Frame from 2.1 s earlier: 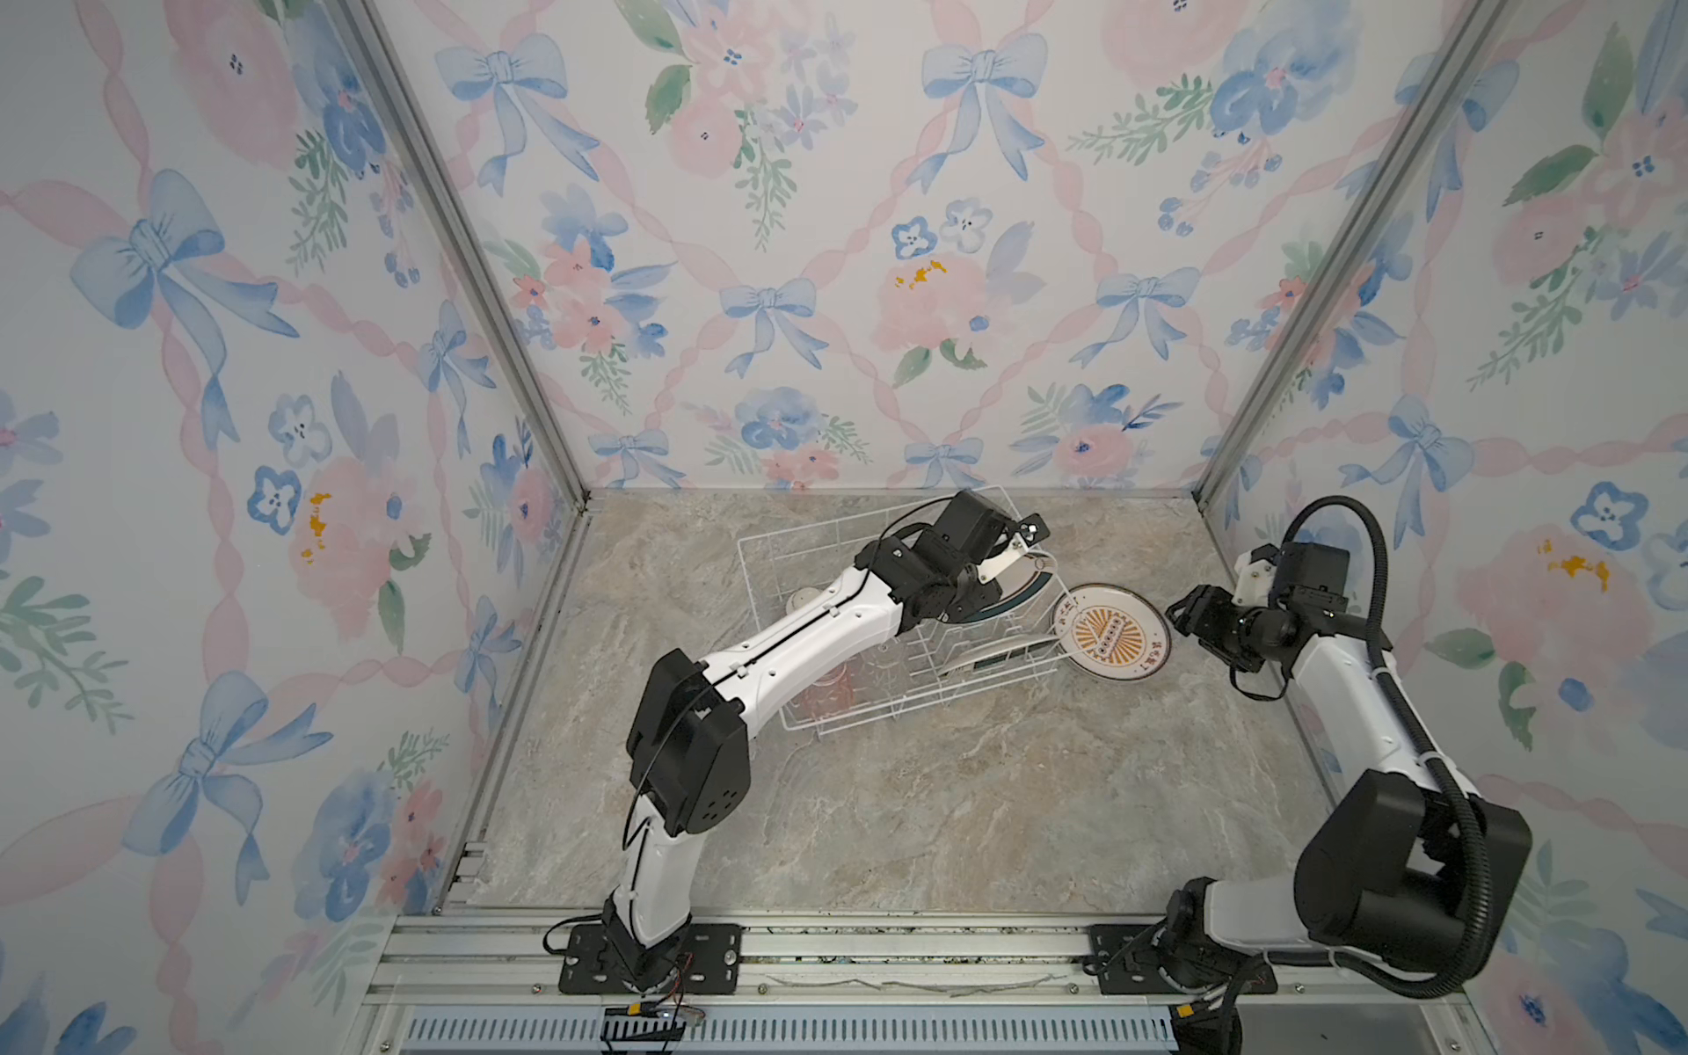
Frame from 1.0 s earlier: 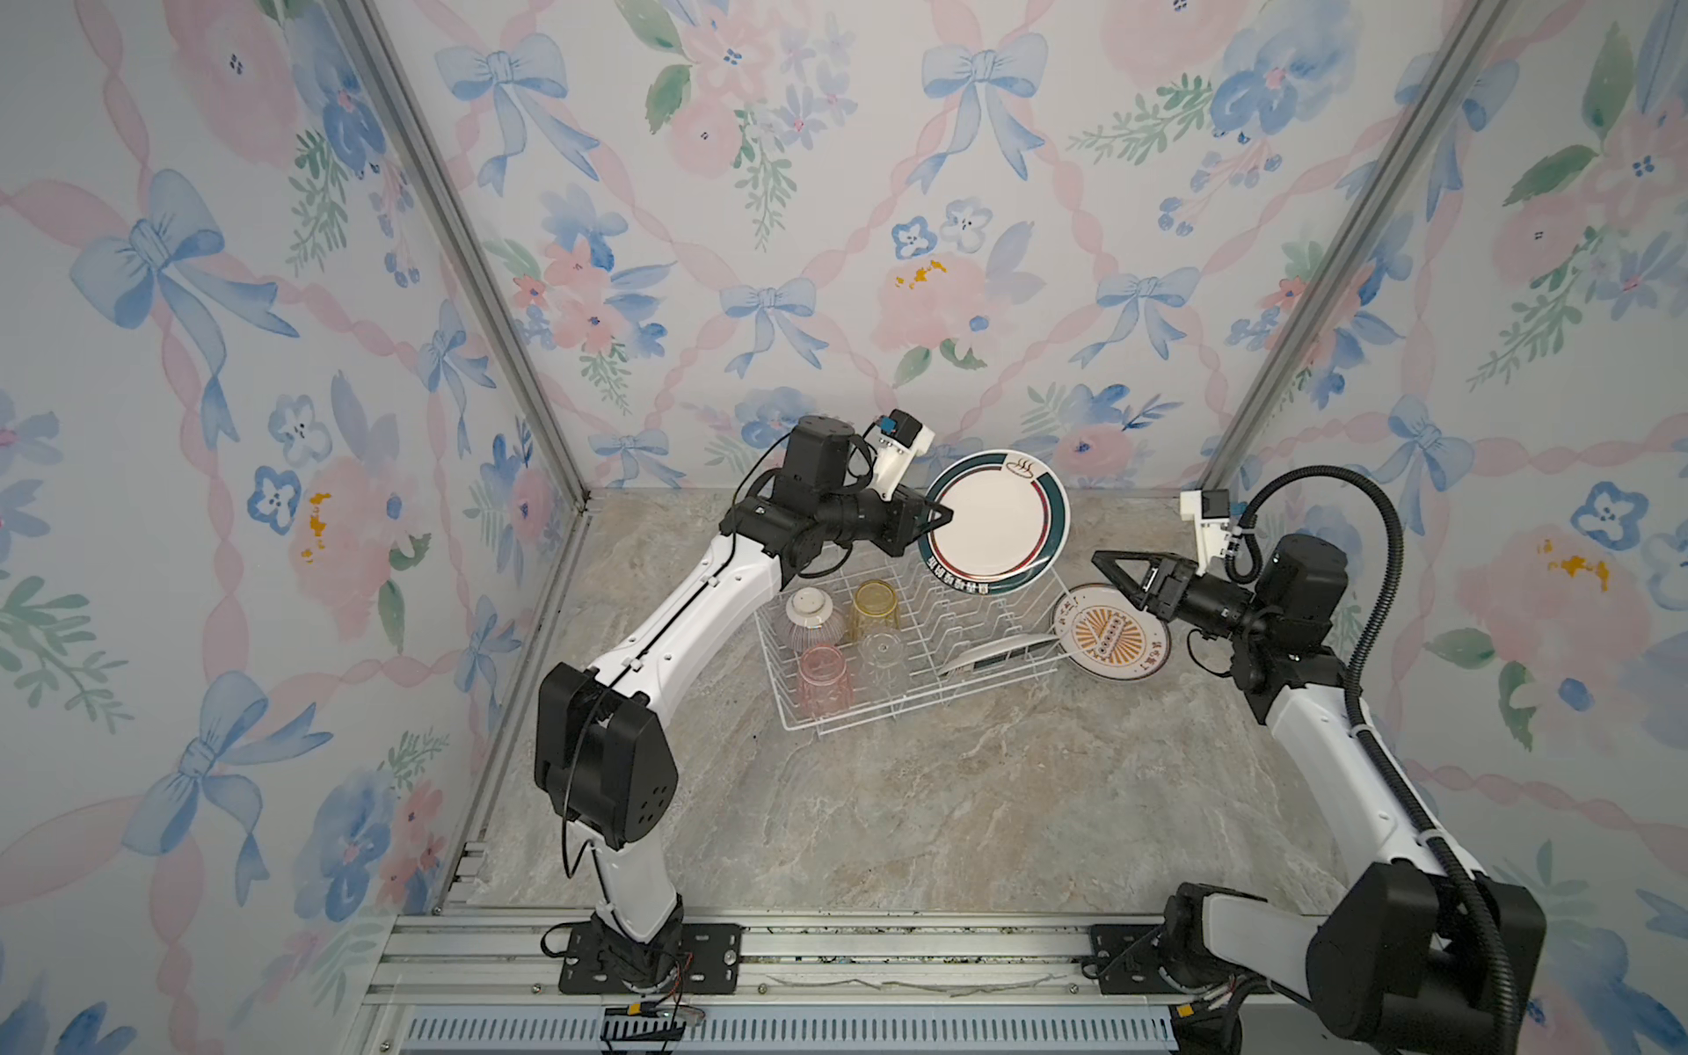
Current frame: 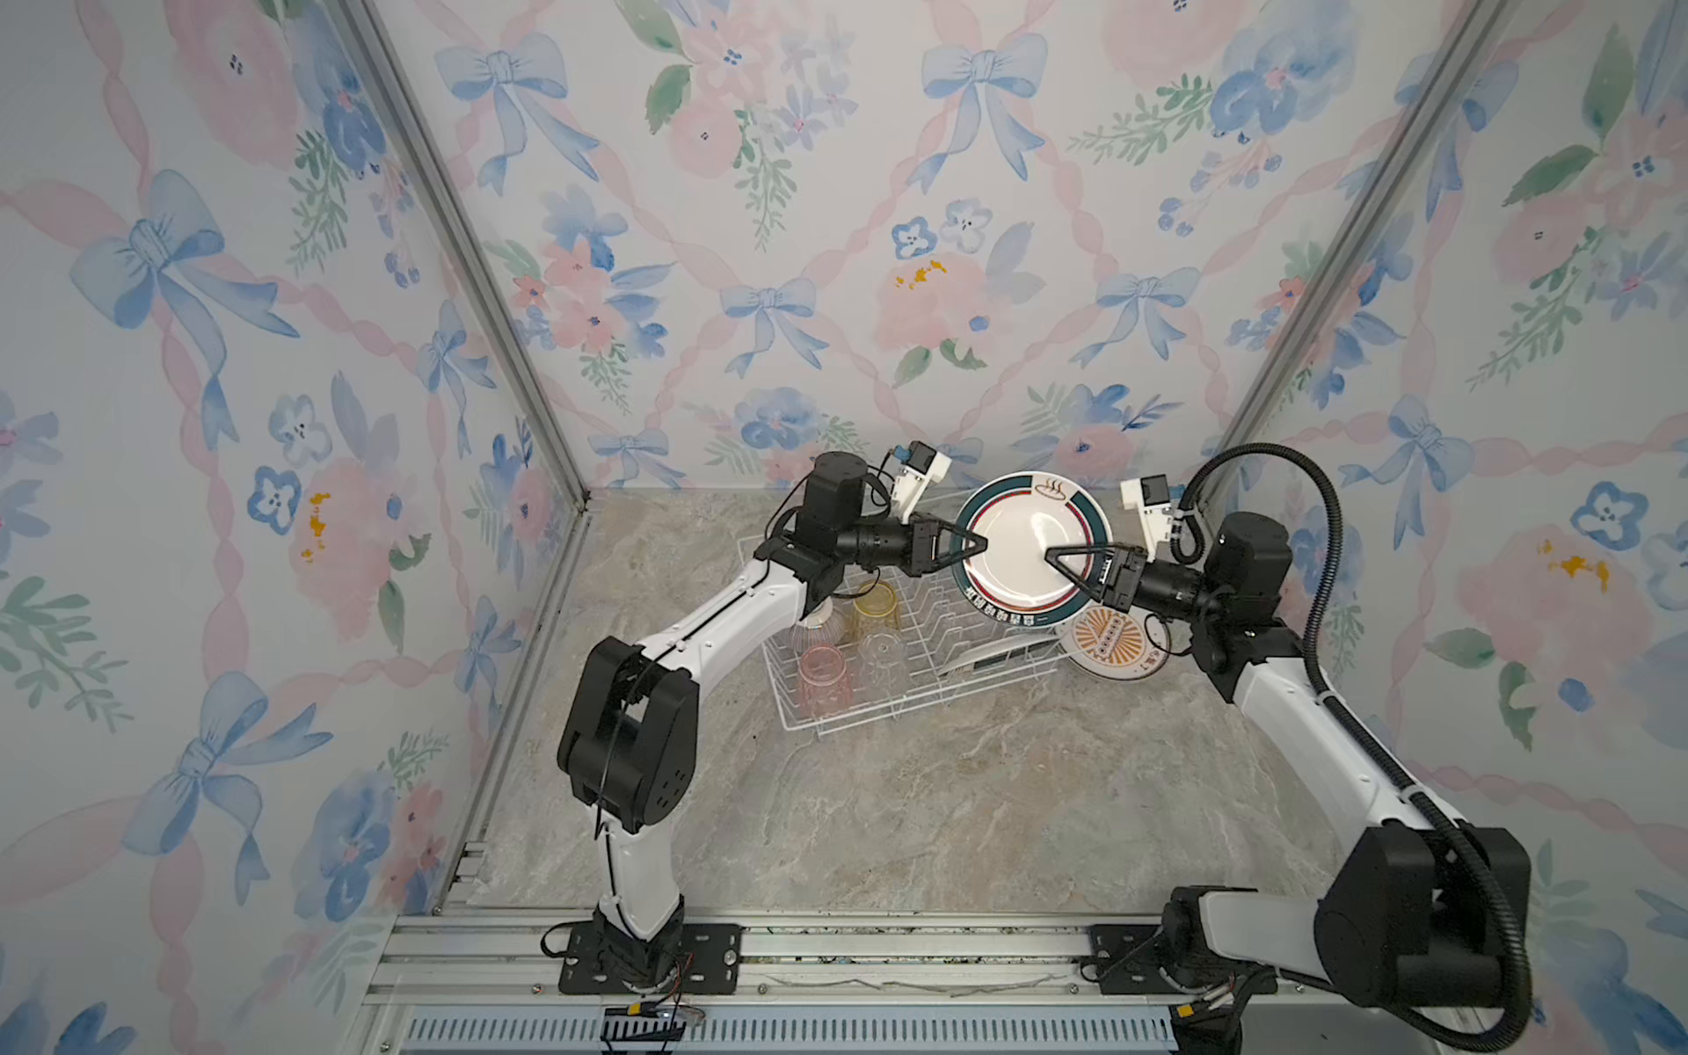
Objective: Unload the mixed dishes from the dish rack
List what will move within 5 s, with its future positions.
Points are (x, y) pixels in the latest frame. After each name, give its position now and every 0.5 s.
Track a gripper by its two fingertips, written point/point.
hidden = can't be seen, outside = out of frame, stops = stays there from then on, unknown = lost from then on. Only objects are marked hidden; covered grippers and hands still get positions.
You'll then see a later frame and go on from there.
white plate with green and red rim: (1031, 549) (1044, 541) (1076, 522) (1142, 567) (1168, 628) (1133, 628) (1126, 630) (1124, 636) stops
robot's left gripper: (983, 545)/(983, 545) (982, 545)/(986, 547) (971, 538)/(983, 544) (964, 562)/(981, 576) (951, 565)/(969, 579) (950, 565)/(969, 579) (949, 569)/(967, 583) (944, 568)/(961, 582) (933, 576)/(951, 589) (931, 580)/(948, 593) (975, 613)/(993, 636)
robot's right gripper: (1046, 554)/(1049, 553) (1046, 554)/(1047, 554) (1091, 531)/(1092, 533) (1214, 591)/(1217, 596) (1184, 638)/(1188, 643) (1144, 637)/(1146, 642) (1136, 633)/(1143, 645) (1138, 642)/(1158, 666) stops

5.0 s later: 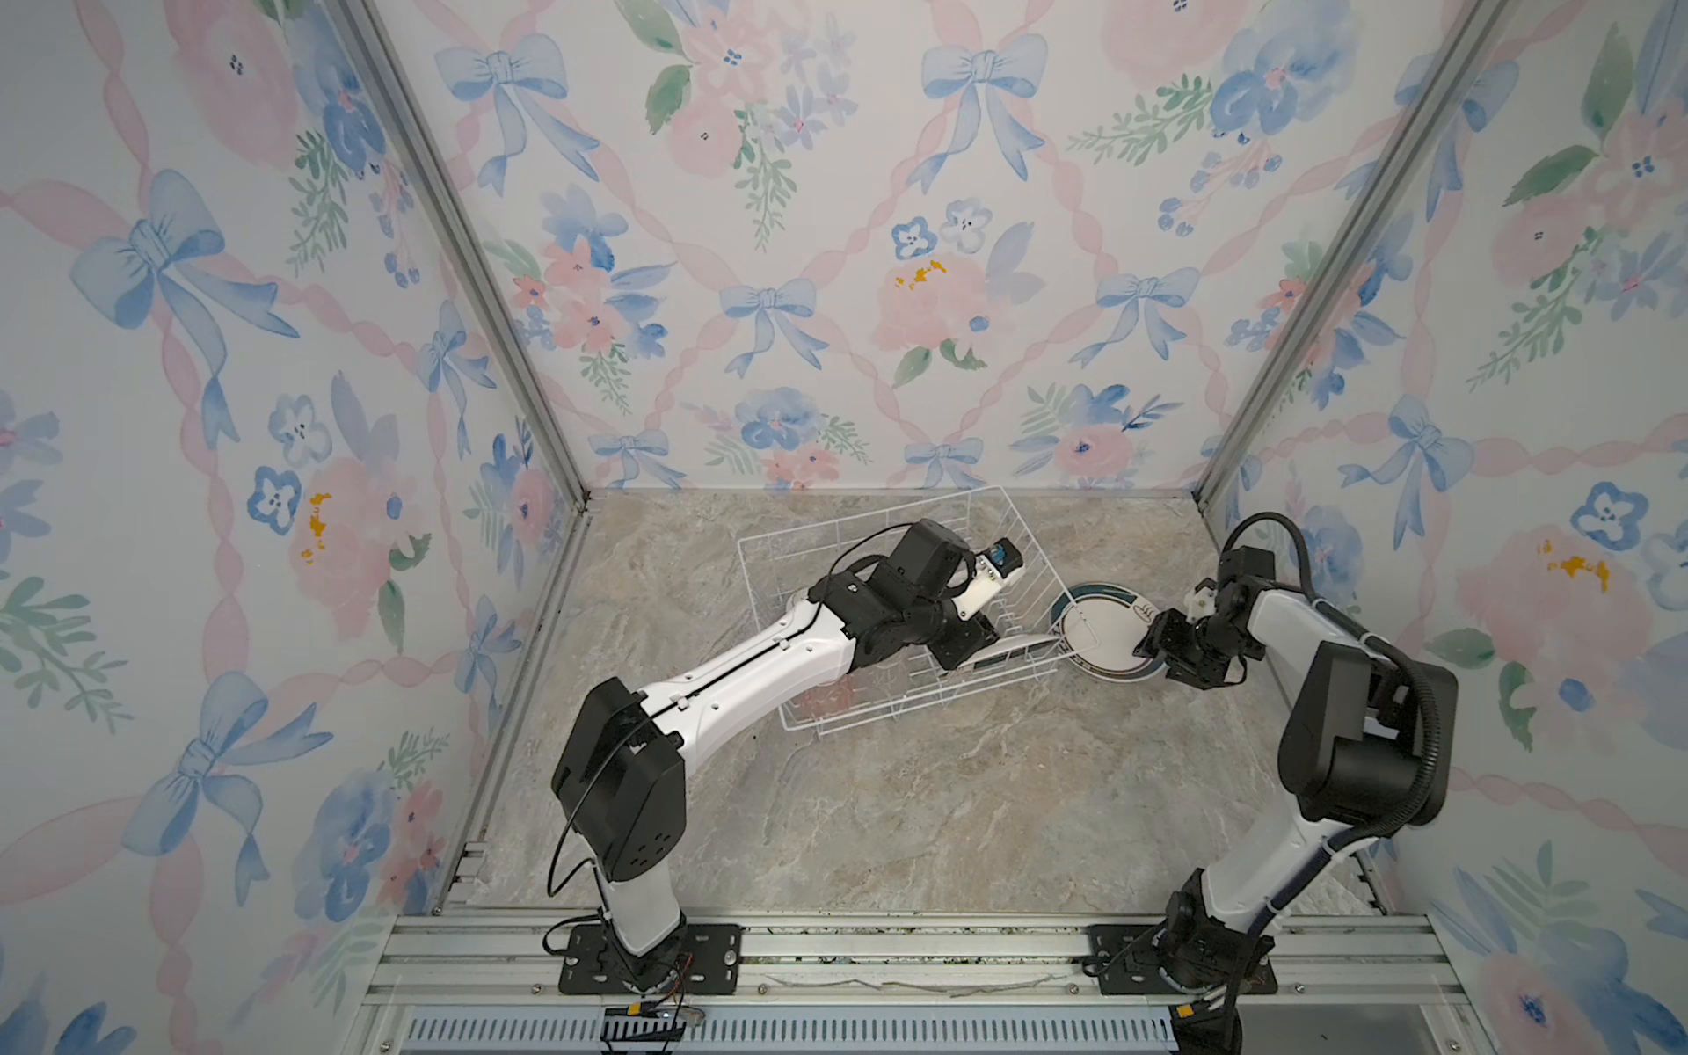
white plate with lettered green rim: (1002, 654) (1002, 654) (1002, 654) (1002, 654) (1002, 640) (994, 605) (988, 573) (1005, 564) (1013, 562) (1046, 547) (1079, 533)
robot's left gripper: (975, 613)/(993, 636) (1000, 627)/(1014, 654) (999, 644)/(1004, 655) (990, 627)/(990, 629) (983, 623)/(983, 624) (968, 573)/(969, 574) (946, 546)/(947, 547) (959, 547)/(960, 548) (966, 548)/(967, 549) (963, 544)/(970, 547) (942, 549)/(957, 556)
robot's right gripper: (1137, 653)/(1168, 673) (1161, 629)/(1193, 651) (1167, 620)/(1199, 643) (1164, 626)/(1195, 650) (1170, 619)/(1201, 642) (1171, 600)/(1199, 621) (1122, 574)/(1137, 585) (1063, 563)/(1069, 566) (1040, 568)/(1041, 568) (1042, 565)/(1043, 566) (1105, 546)/(1107, 548)

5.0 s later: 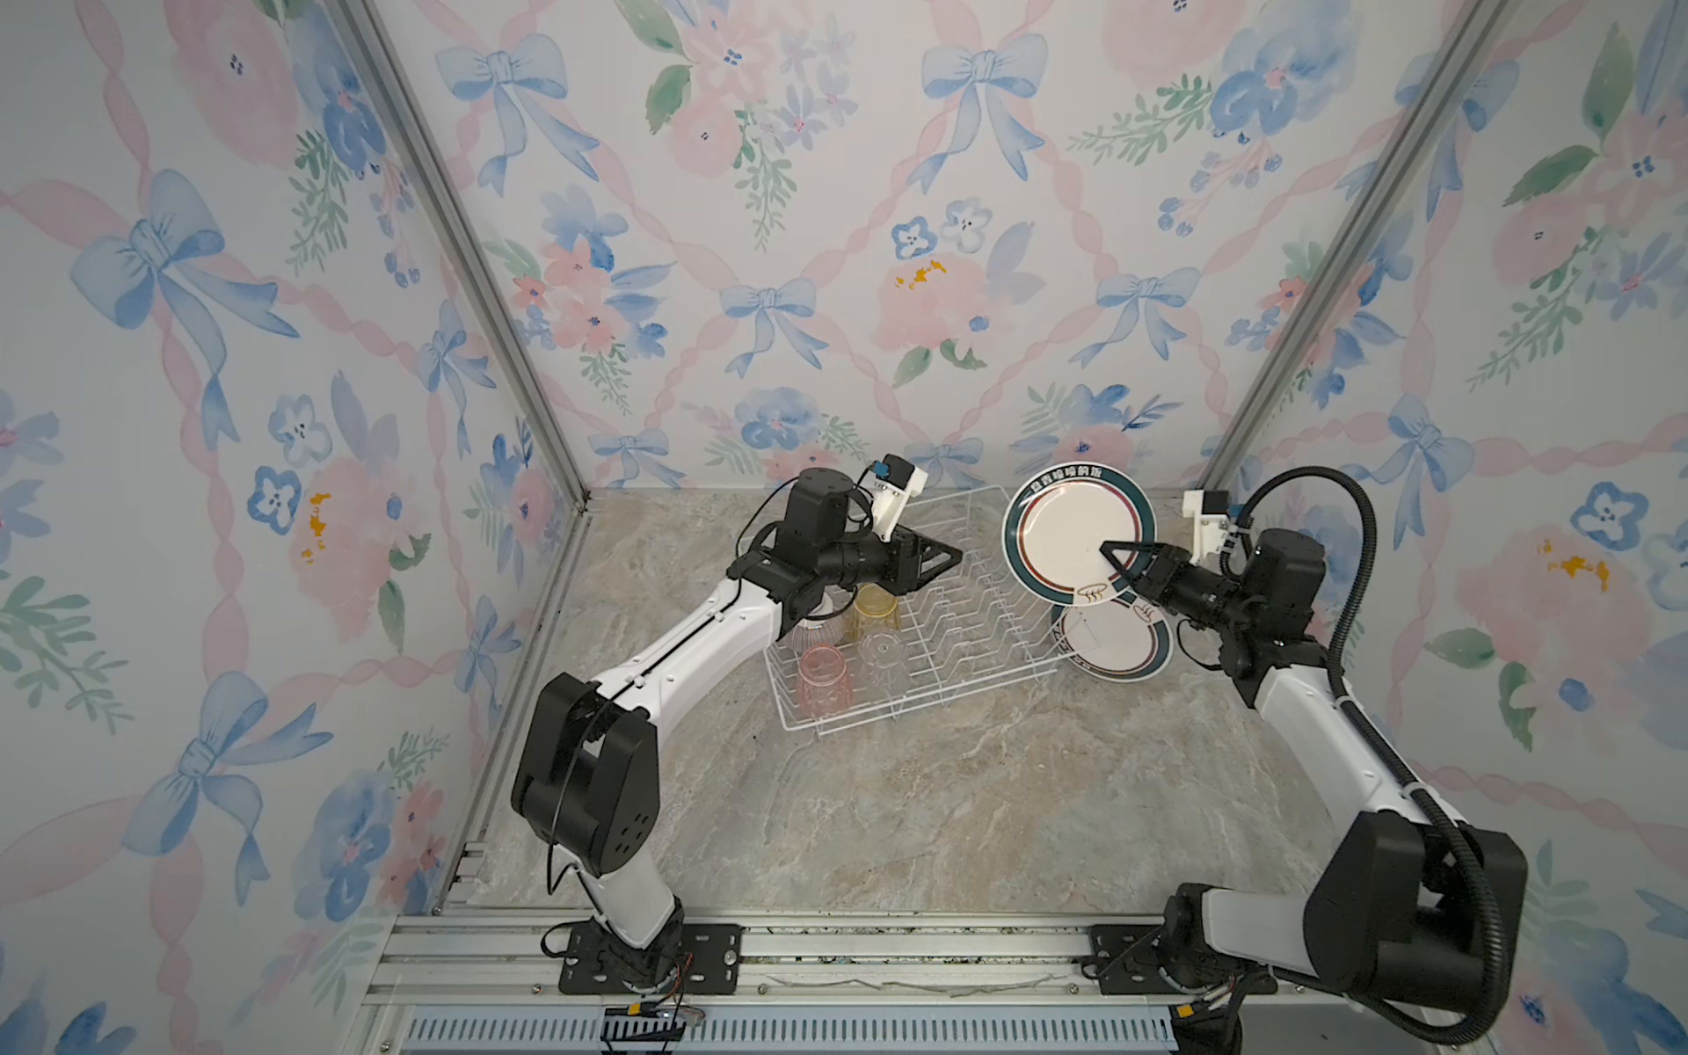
white plate with lettered green rim: (1079, 533) (1141, 587) (1146, 618) (1125, 629) stops
robot's left gripper: (942, 549)/(957, 556) (881, 552)/(903, 560) (876, 553)/(898, 562) (877, 555)/(899, 563) (877, 555)/(899, 563) (878, 556)/(899, 564) (879, 559)/(899, 567) (877, 563)/(898, 571) (873, 568)/(894, 577) (857, 579)/(884, 589) (866, 606)/(900, 621)
robot's right gripper: (1105, 546)/(1107, 548) (1201, 603)/(1203, 606) (1162, 637)/(1164, 640) (1142, 636)/(1144, 640) (1142, 634)/(1147, 644) (1140, 653)/(1157, 673) (1142, 660)/(1169, 684) (1129, 656)/(1163, 677) (1123, 651)/(1159, 671) (1156, 632)/(1195, 655) (1164, 601)/(1203, 626)

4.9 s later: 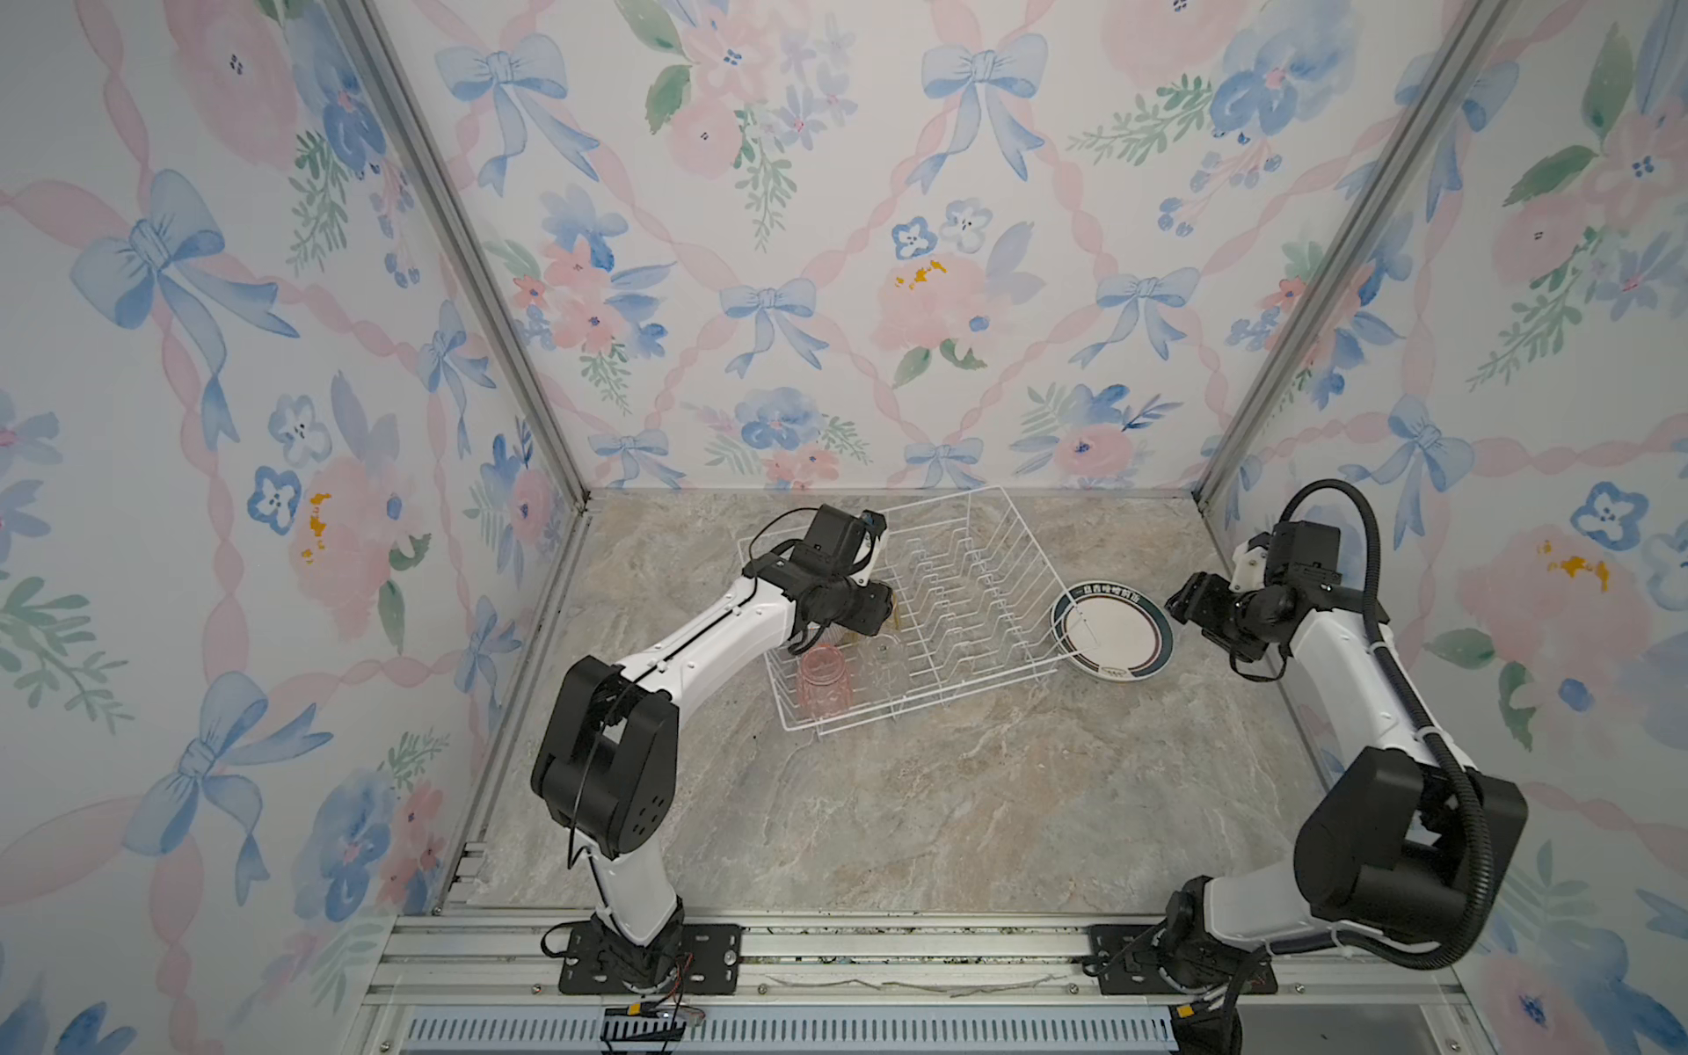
clear glass: (883, 659) hidden hidden hidden hidden hidden hidden hidden (925, 639) (952, 608) (967, 583)
robot's left gripper: (856, 598)/(889, 611) (867, 627)/(923, 655) (850, 638)/(910, 664) (847, 639)/(908, 665) (860, 645)/(912, 669) (856, 645)/(904, 669) (868, 647)/(901, 664) (875, 648)/(907, 665) (892, 626)/(924, 640) (923, 587)/(953, 598) (934, 570)/(961, 578)
robot's right gripper: (1167, 605)/(1207, 629) (1160, 591)/(1198, 617) (1159, 592)/(1197, 618) (1155, 591)/(1193, 618) (1153, 591)/(1195, 621) (1152, 593)/(1194, 623) (1152, 593)/(1194, 623) (1135, 587)/(1174, 616) (1065, 571)/(1082, 588) (1012, 599)/(1014, 609) (991, 572)/(987, 582)

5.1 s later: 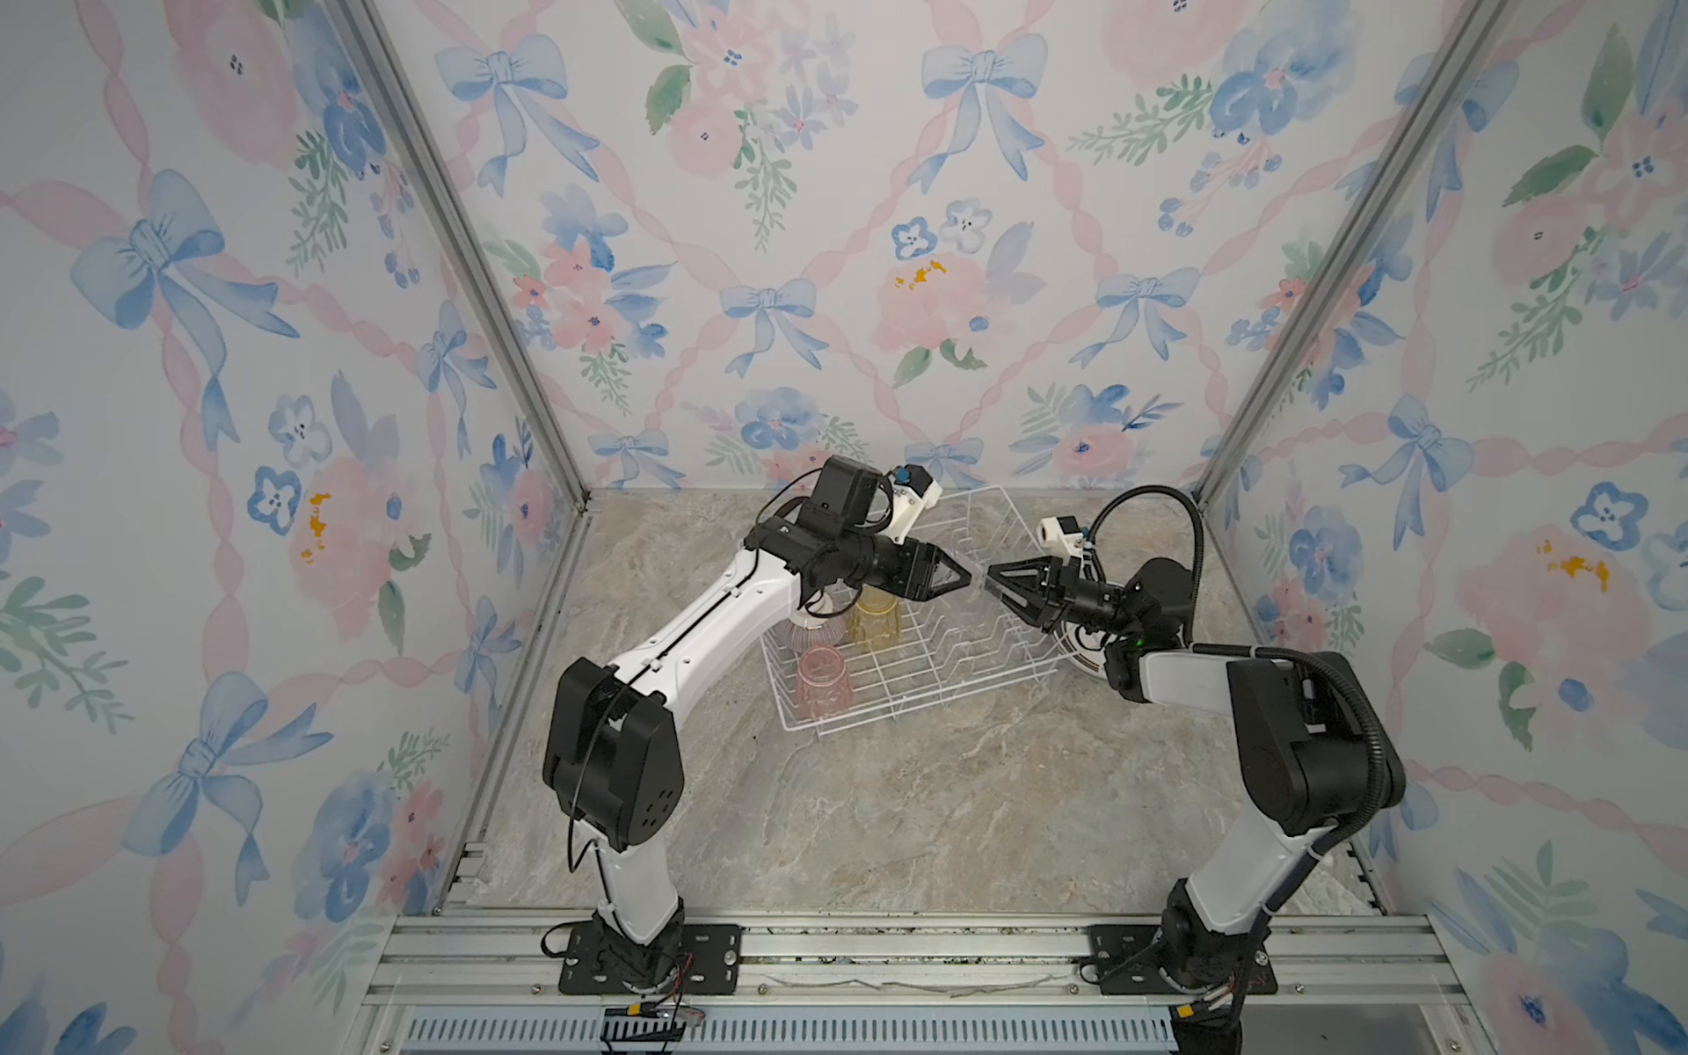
clear glass: (968, 580) (971, 562) (971, 549) (974, 536) (991, 543) (1019, 576) (1062, 705) (1054, 753) (1034, 738) stops
robot's left gripper: (935, 570)/(962, 578) (938, 561)/(963, 568) (941, 548)/(964, 554) (943, 538)/(979, 552) (943, 538)/(984, 557) (872, 553)/(926, 567) (817, 584)/(880, 602) (771, 586)/(835, 598) (730, 599)/(797, 604) (741, 607)/(805, 612) (794, 597)/(860, 613)
robot's right gripper: (989, 571)/(984, 582) (994, 554)/(992, 557) (995, 536)/(993, 539) (987, 526)/(986, 527) (997, 537)/(998, 538) (1036, 568)/(1038, 568) (1059, 701)/(1061, 700) (1045, 754)/(1048, 753) (1020, 737)/(1023, 736) (1010, 736)/(1021, 733) (988, 713)/(1031, 699)

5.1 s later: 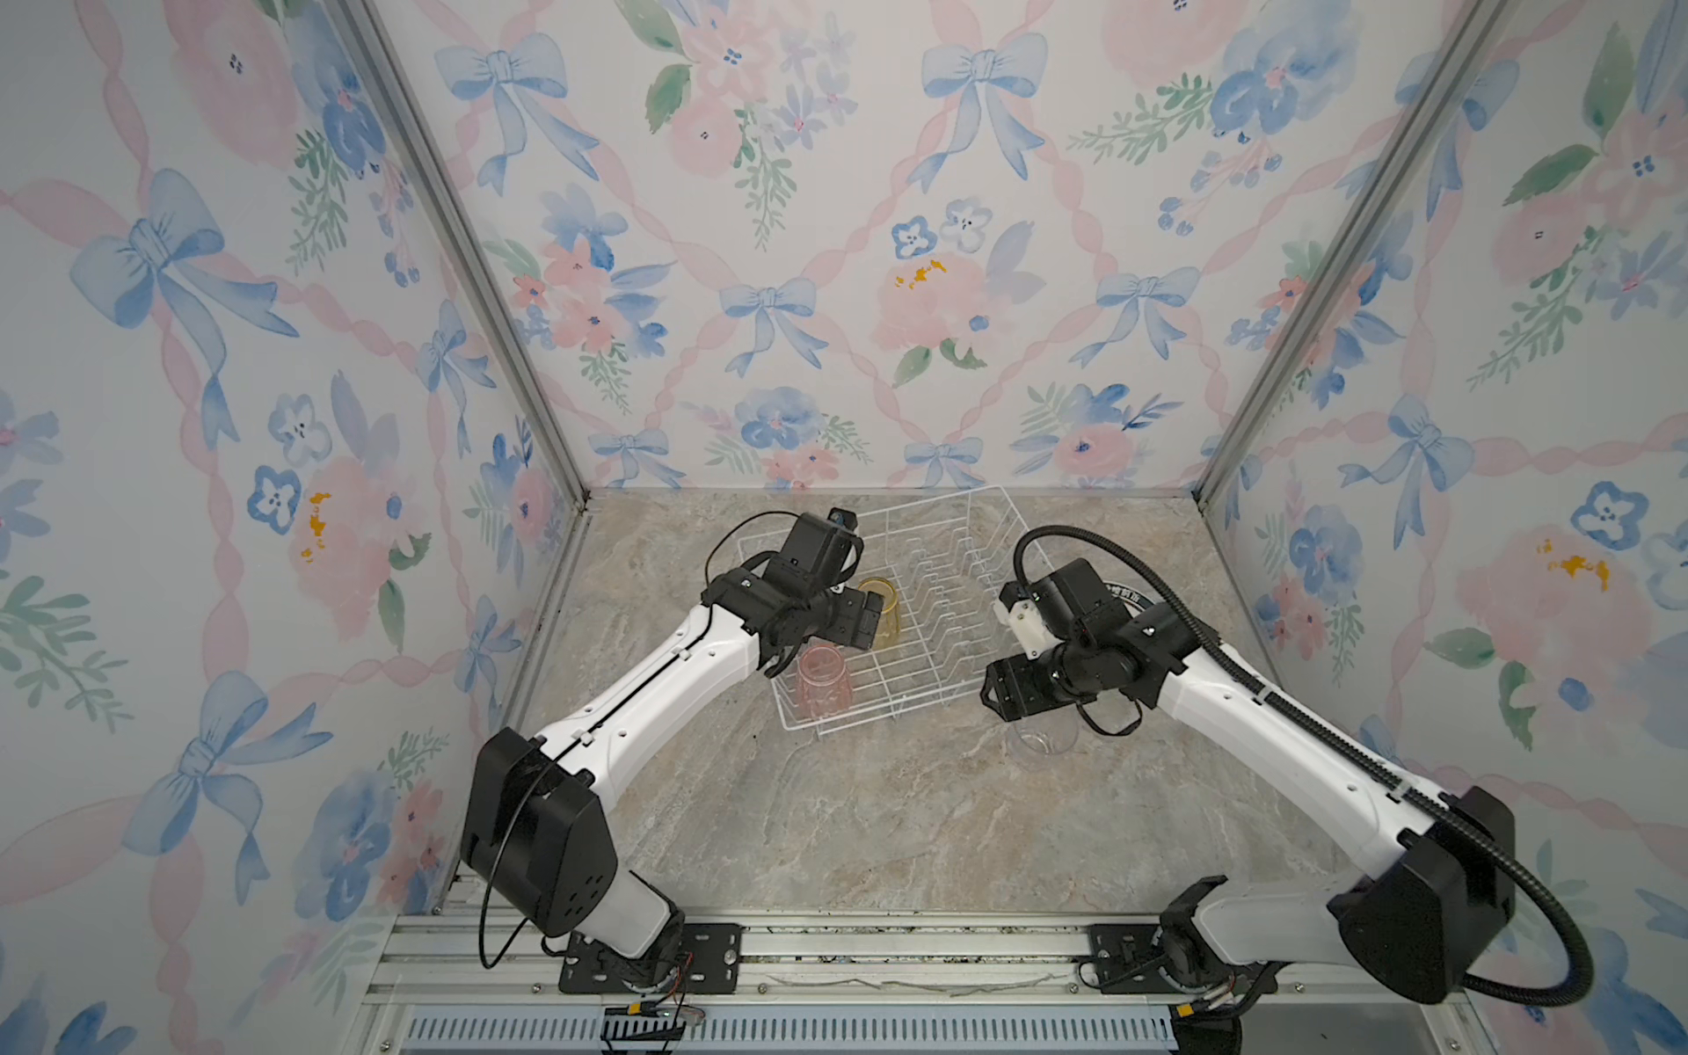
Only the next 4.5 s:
yellow glass: (876, 609) (876, 609) (876, 609) (876, 609) (876, 609) (876, 609) (884, 606) (899, 596) (921, 568) (940, 540)
robot's left gripper: (805, 596)/(870, 615) (843, 589)/(904, 610) (850, 602)/(907, 624) (849, 601)/(904, 622) (850, 601)/(897, 620) (858, 602)/(893, 617) (860, 602)/(895, 614) (872, 577)/(907, 586) (913, 542)/(941, 546) (932, 541)/(954, 543)
robot's right gripper: (985, 698)/(1031, 685) (1003, 649)/(1052, 642) (1020, 642)/(1068, 640) (1015, 642)/(1062, 641) (1012, 641)/(1060, 640) (1008, 641)/(1055, 641) (994, 639)/(1034, 643) (982, 632)/(1007, 640) (981, 613)/(994, 621) (995, 584)/(1004, 591)

